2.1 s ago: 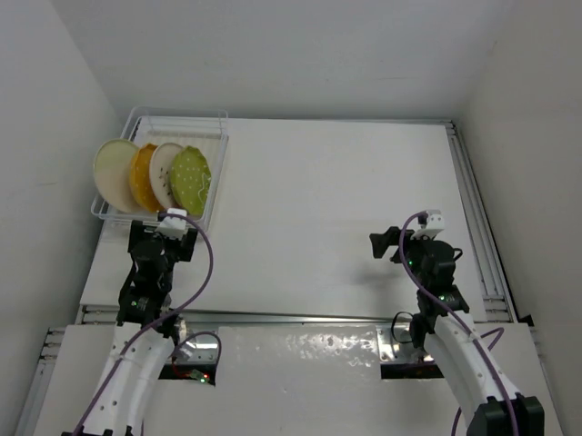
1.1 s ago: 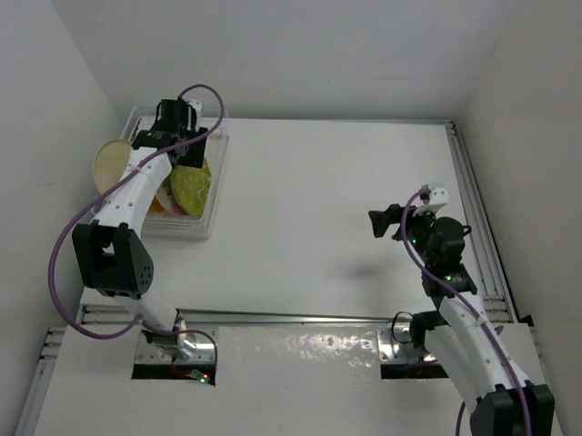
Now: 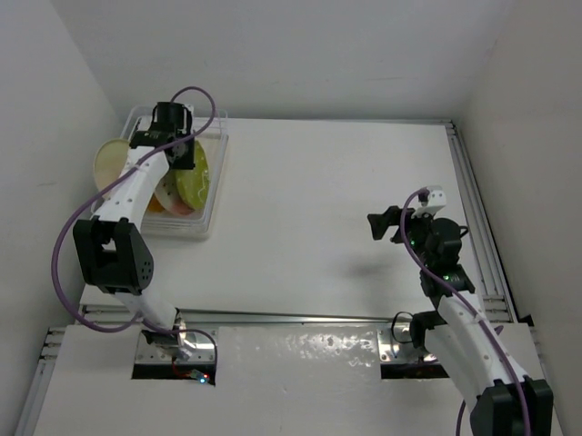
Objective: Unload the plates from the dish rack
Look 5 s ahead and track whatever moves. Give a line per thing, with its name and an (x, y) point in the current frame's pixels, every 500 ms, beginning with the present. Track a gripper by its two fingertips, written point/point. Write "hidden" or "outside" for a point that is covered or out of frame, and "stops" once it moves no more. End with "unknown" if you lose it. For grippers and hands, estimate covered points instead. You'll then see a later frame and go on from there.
green dotted plate: (192, 174) (195, 144) (246, 137) (275, 176) (279, 191) (318, 214) (396, 229) (432, 233) (415, 238) (401, 240) (397, 244)
robot's left gripper: (179, 164)/(184, 165) (174, 130)/(179, 130) (234, 130)/(238, 131) (263, 164)/(266, 165) (265, 169)/(268, 171) (244, 158)/(262, 162) (231, 147)/(251, 153) stops
robot's right gripper: (370, 213)/(398, 211) (364, 201)/(391, 198) (333, 172)/(352, 170) (301, 185)/(316, 182) (298, 188)/(300, 188) (333, 229)/(335, 231) (404, 249)/(404, 252) (426, 254)/(425, 258) (416, 257)/(417, 262) (397, 261)/(398, 265) (398, 270)/(398, 277)

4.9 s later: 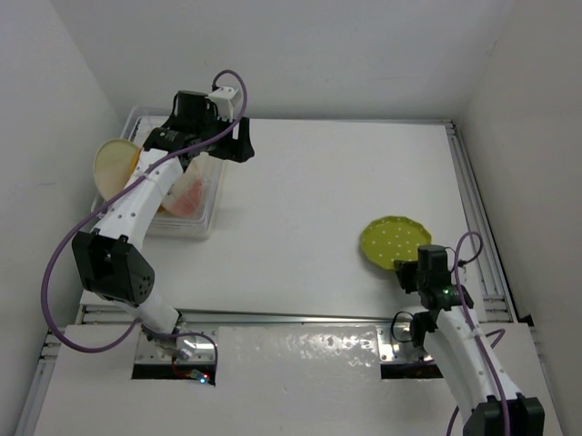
cream and pink plate: (176, 180) (176, 180) (176, 180) (176, 180) (176, 180) (176, 180) (175, 169) (170, 136) (216, 152) (263, 199) (264, 204)
robot's left gripper: (232, 146)/(252, 152) (231, 146)/(251, 152) (219, 143)/(241, 150) (138, 138)/(162, 145) (150, 152)/(166, 156) (156, 163)/(161, 164) (160, 155)/(163, 156) (149, 117)/(152, 118) (224, 151)/(226, 152) (253, 177)/(254, 178) (248, 174)/(253, 177)
robot's right gripper: (397, 265)/(398, 270) (404, 269)/(405, 285) (423, 242)/(432, 264) (382, 215)/(400, 220) (371, 227)/(388, 231) (370, 229)/(387, 232) (370, 228)/(387, 231) (359, 220)/(375, 221) (320, 193)/(338, 192) (288, 205)/(296, 202) (290, 211)/(291, 211)

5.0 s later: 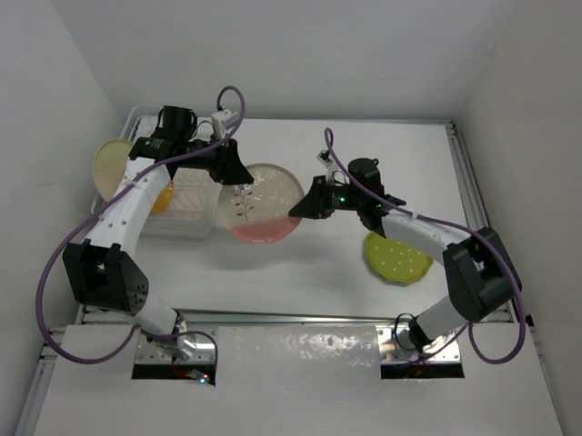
cream and pink plate: (262, 203) (291, 200) (355, 176) (378, 179) (388, 176) stops
robot's left gripper: (251, 177)/(253, 179) (233, 163)/(252, 170) (215, 144)/(239, 154) (196, 137)/(224, 148) (190, 136)/(219, 147) (186, 135)/(215, 146) (164, 136)/(198, 147) (130, 151)/(155, 153) (132, 158)/(150, 160) (139, 174)/(145, 174) (142, 170)/(148, 170)
robot's right gripper: (291, 211)/(292, 210) (307, 216)/(308, 217) (364, 191)/(364, 193) (383, 194)/(383, 197) (391, 192)/(391, 195) (394, 189)/(394, 202) (403, 188)/(408, 206) (381, 182)/(395, 192) (376, 208)/(390, 216) (374, 212)/(388, 219) (376, 213)/(389, 219)

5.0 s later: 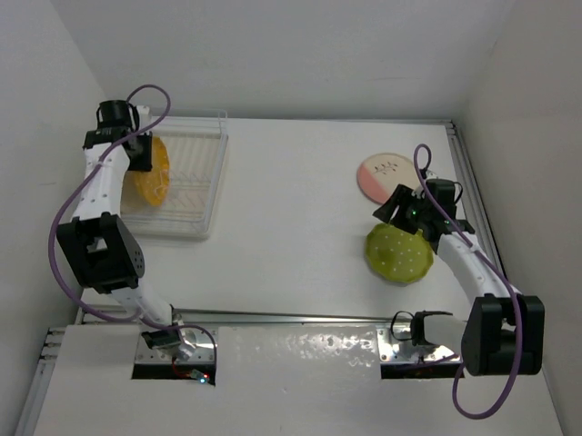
yellow dotted plate: (151, 171) (156, 120) (247, 153) (269, 182) (275, 193) (291, 218) (355, 223) (391, 235) (402, 240) (410, 247) (408, 248)
robot's left gripper: (141, 167)/(147, 168) (138, 119)/(143, 119) (231, 147)/(235, 148) (257, 179)/(259, 181) (260, 180)/(262, 182) (250, 164)/(262, 170) (228, 144)/(246, 151) stops
robot's right gripper: (376, 213)/(389, 219) (373, 205)/(385, 209) (328, 186)/(350, 184) (300, 186)/(315, 179) (298, 185)/(299, 184) (315, 222)/(317, 223) (378, 231)/(380, 234) (401, 255)/(402, 259) (405, 259)/(406, 262) (412, 266)/(412, 270) (406, 261)/(406, 272)

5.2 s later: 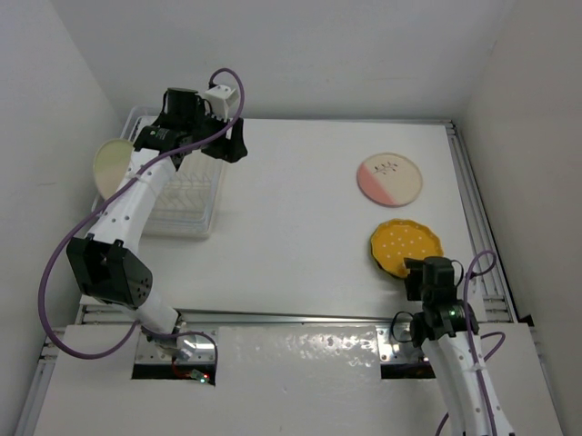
robot's left gripper: (227, 144)/(244, 151) (225, 144)/(243, 152) (223, 145)/(242, 153) (222, 146)/(240, 154) (221, 145)/(239, 154) (221, 145)/(239, 153) (221, 145)/(239, 153) (220, 145)/(238, 153) (210, 142)/(234, 152) (94, 139)/(128, 138) (87, 161)/(112, 157)
robot's right gripper: (406, 259)/(407, 276) (409, 253)/(414, 279) (413, 271)/(414, 281) (412, 274)/(412, 274) (407, 270)/(407, 270) (406, 269)/(406, 269) (403, 269)/(403, 269) (403, 267)/(402, 270) (409, 239)/(412, 267) (379, 215)/(406, 228) (365, 208)/(391, 212)

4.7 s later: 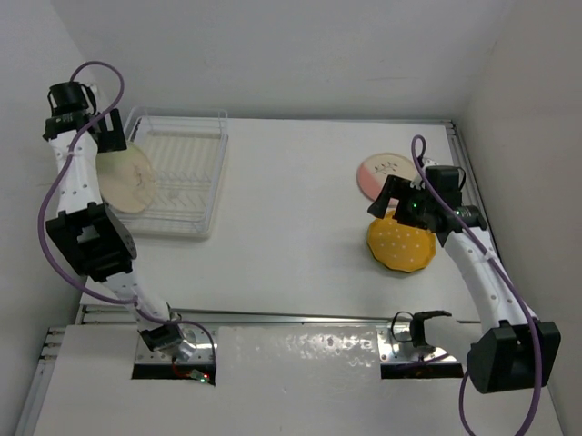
cream and green plate: (124, 176) (124, 176) (123, 171) (103, 94) (219, 136) (263, 162) (271, 173) (322, 161) (383, 157) (389, 166) (391, 171)
robot's left gripper: (83, 153)/(116, 149) (101, 168)/(111, 165) (106, 161)/(109, 161) (78, 84)/(81, 83) (235, 134)/(237, 134) (257, 149)/(257, 149) (248, 141)/(256, 146) (209, 117)/(230, 122) (188, 128)/(212, 134) (180, 129)/(204, 134) (180, 129)/(204, 134)
robot's right gripper: (371, 208)/(399, 216) (363, 208)/(387, 211) (363, 204)/(386, 206) (359, 197)/(377, 200) (303, 153)/(323, 152) (294, 155)/(299, 154) (291, 165)/(292, 165) (342, 162)/(343, 164) (399, 167)/(399, 169) (406, 175)/(406, 178) (404, 181)/(404, 184)

